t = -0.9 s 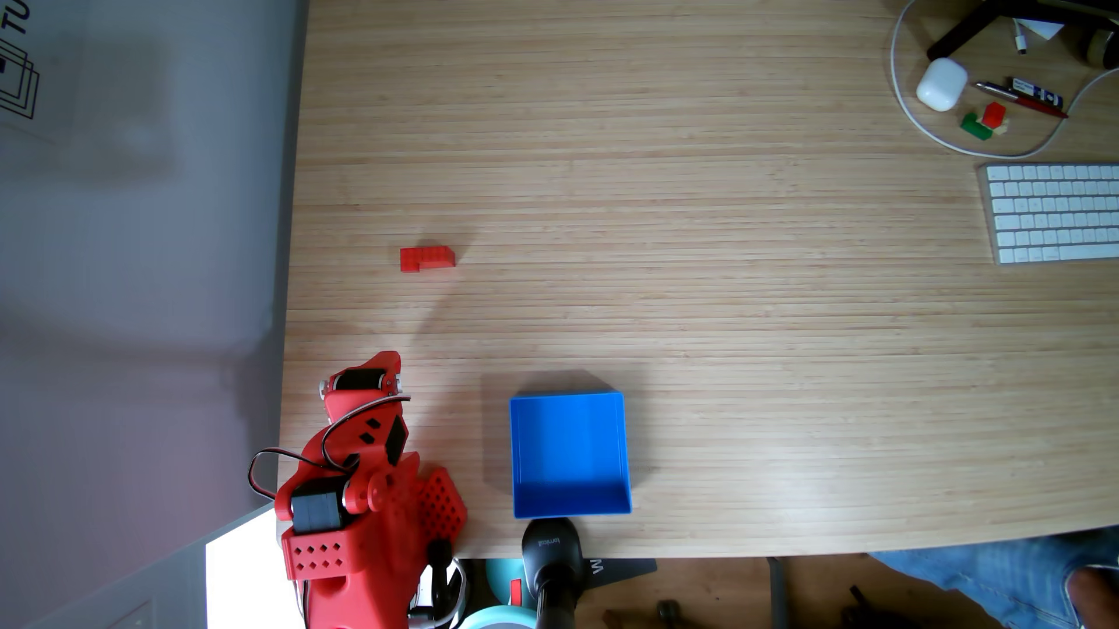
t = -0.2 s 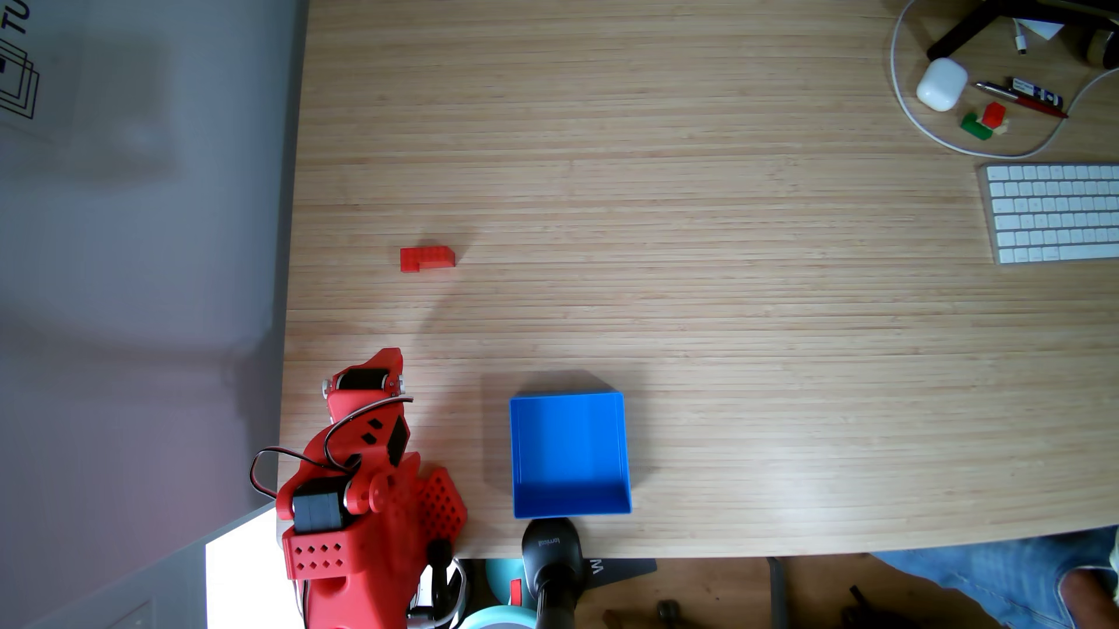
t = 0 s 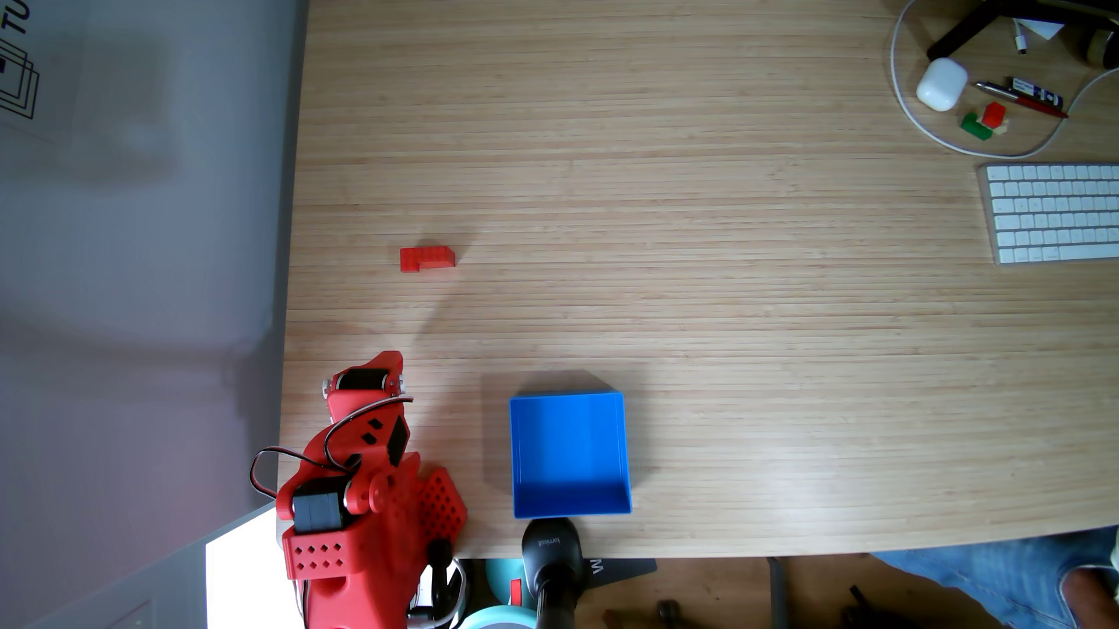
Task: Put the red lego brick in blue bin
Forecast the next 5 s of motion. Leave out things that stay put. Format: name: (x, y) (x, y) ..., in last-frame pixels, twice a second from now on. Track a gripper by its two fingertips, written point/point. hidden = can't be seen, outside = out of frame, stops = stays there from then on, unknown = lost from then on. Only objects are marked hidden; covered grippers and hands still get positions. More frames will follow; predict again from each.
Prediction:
red robot gripper: (393, 353)/(397, 360) (393, 353)/(397, 360) (393, 353)/(397, 360) (391, 341)/(395, 350) (389, 330)/(393, 340) (397, 304)/(397, 321) (411, 268)/(407, 298) (425, 233)/(416, 275) (423, 230)/(418, 268) (420, 242)/(417, 269) (435, 254)/(430, 276)

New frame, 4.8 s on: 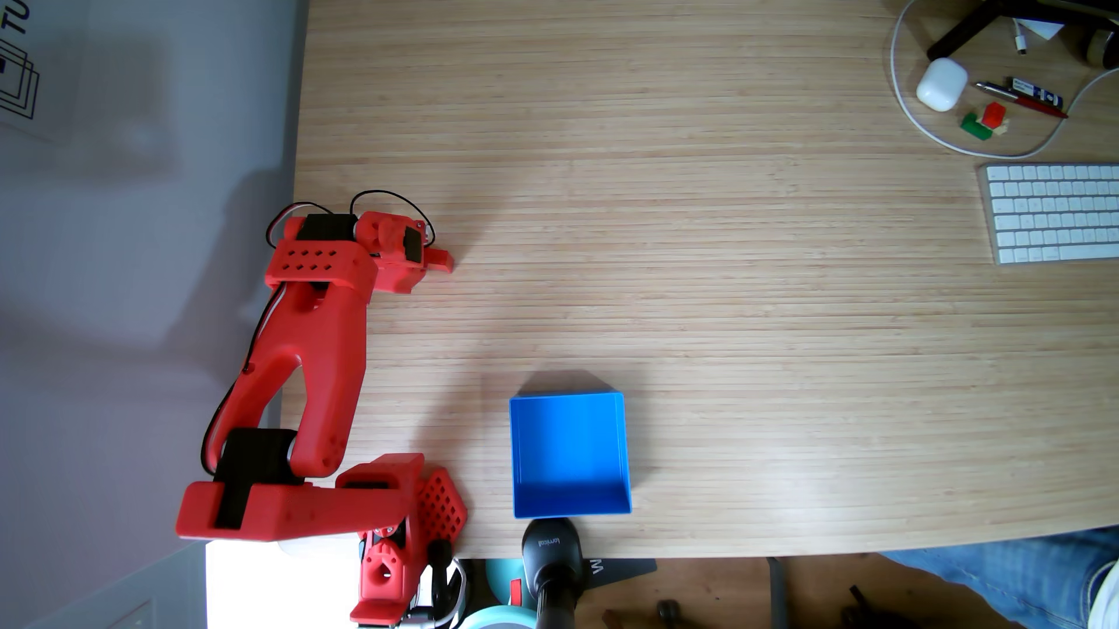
red lego brick: (425, 259) (458, 277) (491, 295) hidden hidden hidden hidden hidden hidden (549, 447) (549, 447)
red robot gripper: (421, 246)/(418, 269) (456, 265)/(449, 286) (491, 283)/(481, 302) (538, 385)/(523, 400) (558, 431)/(540, 442) (561, 439)/(540, 449) (566, 431)/(539, 450) (562, 428)/(537, 444) (525, 388)/(504, 407) (431, 336)/(422, 360) (388, 336)/(385, 356)

